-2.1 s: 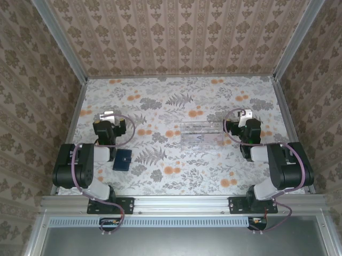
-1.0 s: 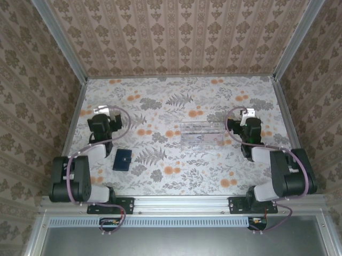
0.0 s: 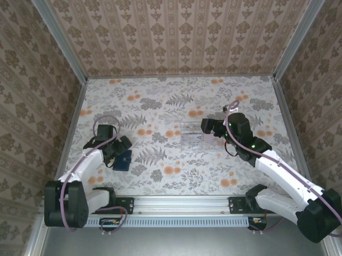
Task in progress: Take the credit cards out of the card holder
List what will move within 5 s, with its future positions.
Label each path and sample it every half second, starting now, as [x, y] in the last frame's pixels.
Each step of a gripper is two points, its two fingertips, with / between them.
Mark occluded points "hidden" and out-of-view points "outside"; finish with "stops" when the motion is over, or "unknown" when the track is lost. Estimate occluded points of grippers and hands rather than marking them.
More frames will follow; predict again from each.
dark blue card holder: [122, 160] [133, 159] [147, 157] [149, 156] [149, 156] [149, 156] [149, 155] [149, 155] [149, 154] [148, 155] [147, 157]
robot's left gripper: [112, 156]/[127, 145] [125, 158]/[141, 151] [139, 159]/[155, 151] [112, 160]/[125, 147] [111, 165]/[124, 152] [112, 167]/[125, 154] [115, 165]/[128, 153] [116, 165]/[129, 152] [116, 165]/[129, 152] [118, 164]/[129, 153] [135, 156]/[135, 156]
robot's right gripper: [205, 120]/[223, 121] [185, 126]/[204, 121] [176, 135]/[195, 128] [153, 150]/[161, 143] [146, 158]/[151, 152] [148, 155]/[151, 152] [148, 153]/[149, 153] [147, 152]/[152, 147] [147, 154]/[152, 148] [148, 150]/[148, 150] [148, 153]/[148, 153]

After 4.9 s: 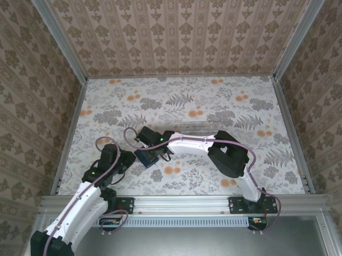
dark blue card holder: [146, 156] [148, 158] [150, 159] [151, 161] [160, 160] [163, 160] [170, 161] [174, 161] [176, 161] [170, 165] [165, 168]
robot's left gripper: [131, 158]/[133, 156] [141, 155]/[141, 155] [139, 157]/[139, 157] [130, 155]/[139, 149] [137, 158]/[149, 153] [137, 156]/[150, 151] [140, 155]/[152, 152] [152, 154]/[161, 153] [161, 157]/[168, 157] [161, 156]/[167, 155] [152, 161]/[160, 160]
robot's right gripper: [148, 152]/[148, 152] [147, 154]/[148, 154] [152, 151]/[152, 151] [159, 152]/[159, 152] [163, 150]/[164, 150] [168, 149]/[168, 149] [178, 151]/[179, 151] [198, 156]/[203, 156] [188, 154]/[195, 153] [185, 160]/[185, 160] [180, 163]/[180, 163]

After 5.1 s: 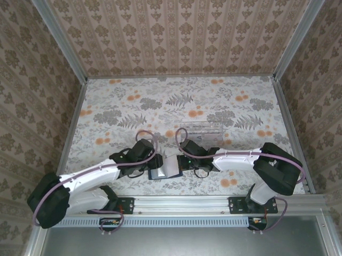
robot's left gripper: [153, 162]/[160, 161] [165, 160]/[172, 160] [170, 161]/[175, 161] [151, 161]/[157, 160] [152, 166]/[157, 165] [155, 164]/[161, 163] [157, 164]/[168, 162] [159, 163]/[173, 161] [149, 158]/[162, 155] [149, 161]/[155, 159] [157, 164]/[159, 163]
robot's right gripper: [180, 163]/[180, 163] [179, 161]/[183, 160] [182, 156]/[188, 156] [178, 161]/[183, 161] [178, 162]/[182, 161] [178, 162]/[182, 162] [178, 162]/[182, 162] [178, 158]/[185, 157] [174, 155]/[180, 154] [168, 163]/[170, 162] [171, 166]/[174, 166]

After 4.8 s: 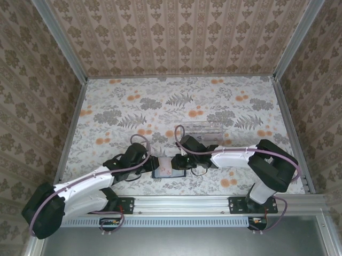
pale pink credit card: [166, 166] [166, 166] [166, 166] [167, 166] [167, 166] [169, 166] [174, 165] [178, 164] [184, 161] [190, 152] [197, 142]
robot's left gripper: [154, 163]/[158, 162] [157, 166]/[158, 165] [158, 165]/[159, 165] [159, 166]/[160, 166] [159, 165]/[159, 165] [160, 165]/[160, 165] [160, 165]/[160, 165] [160, 165]/[160, 165] [159, 165]/[159, 165] [154, 161]/[160, 160] [143, 153]/[159, 151]
robot's right gripper: [172, 165]/[175, 165] [170, 165]/[172, 165] [170, 166]/[173, 166] [171, 165]/[173, 166] [172, 165]/[174, 165] [173, 165]/[175, 165] [175, 165]/[175, 165] [180, 165]/[180, 165] [187, 161]/[187, 161] [192, 152]/[193, 152] [201, 142]/[201, 142]

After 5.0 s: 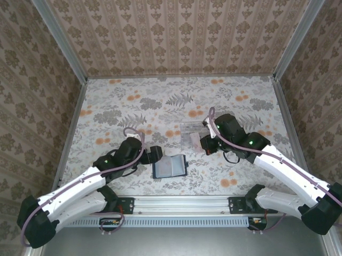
robot's right gripper: [201, 142]/[201, 142] [209, 140]/[209, 140] [212, 140]/[213, 140] [214, 136]/[214, 136] [214, 138]/[214, 137] [213, 139]/[213, 136] [212, 137]/[212, 131] [213, 144]/[214, 133] [212, 144]/[212, 135] [211, 136]/[212, 127] [210, 133]/[212, 123]

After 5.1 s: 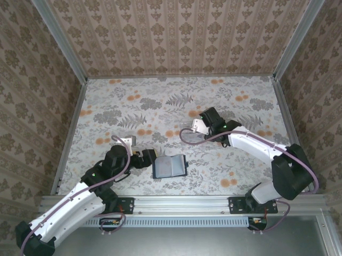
robot's left gripper: [139, 153]/[154, 151] [141, 155]/[156, 154] [150, 160]/[158, 158] [153, 164]/[160, 162] [157, 164]/[162, 163] [155, 165]/[161, 164] [155, 167]/[161, 166] [156, 165]/[162, 164] [158, 166]/[165, 165] [158, 165]/[173, 165] [156, 165]/[172, 164]
robot's right gripper: [211, 133]/[213, 122] [200, 137]/[206, 130] [184, 156]/[187, 154] [183, 164]/[186, 162] stops

